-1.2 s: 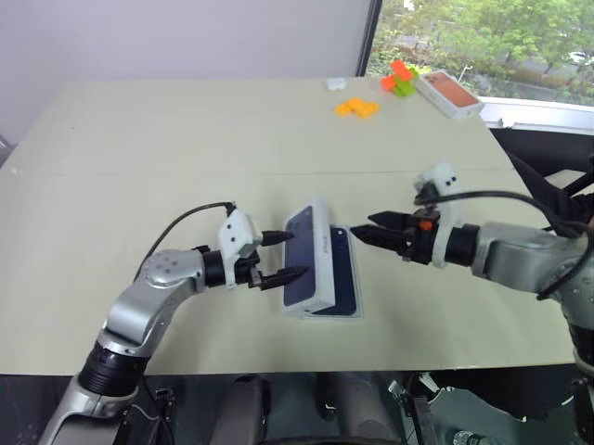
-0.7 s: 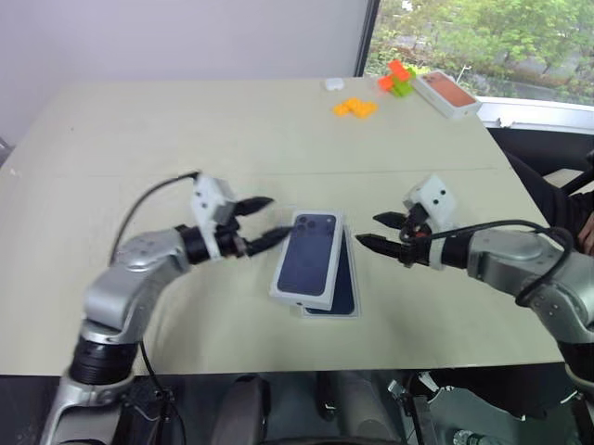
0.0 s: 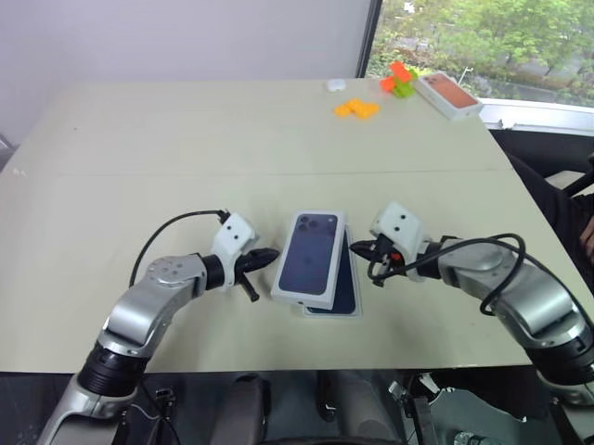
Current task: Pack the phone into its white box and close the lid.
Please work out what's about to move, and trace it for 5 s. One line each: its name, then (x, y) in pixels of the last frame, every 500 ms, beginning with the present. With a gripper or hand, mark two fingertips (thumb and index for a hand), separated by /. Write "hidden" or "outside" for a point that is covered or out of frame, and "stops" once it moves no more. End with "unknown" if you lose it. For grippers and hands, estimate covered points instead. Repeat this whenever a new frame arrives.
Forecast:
white box lid with blue phone picture: (309, 259) (329, 265) (330, 266) (332, 267) (332, 266) (332, 265) (332, 266) (330, 268) (330, 269) (334, 270) (337, 271)
left gripper: (279, 254)/(278, 251) (297, 274)/(296, 272) (299, 274)/(298, 271) (301, 273)/(300, 270) (301, 270)/(300, 268) (301, 268)/(300, 266) (301, 255)/(300, 253) (302, 236)/(301, 233) (304, 224)/(303, 221) (309, 221)/(308, 219) (313, 219)/(312, 217)
right gripper: (349, 248)/(351, 246) (352, 250)/(354, 248) (356, 257)/(357, 255) (358, 261)/(359, 259) (358, 261)/(359, 259) (358, 261)/(359, 259) (355, 270)/(356, 268) (349, 285)/(350, 283) (349, 300)/(351, 297) (351, 302)/(353, 299) (354, 304)/(355, 301)

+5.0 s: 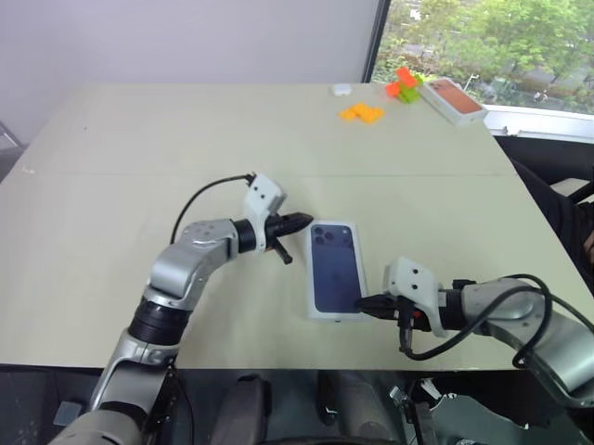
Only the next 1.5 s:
left gripper: (313, 219)/(312, 217) (309, 226)/(308, 224) (250, 225)/(249, 223) (173, 246)/(171, 244)
right gripper: (354, 304)/(355, 301) (354, 291)/(356, 289) (376, 251)/(378, 249) (410, 222)/(412, 220)
person's hand: (585, 247)/(591, 261) (583, 246)/(590, 261) (580, 240)/(586, 255) (582, 235)/(586, 250)

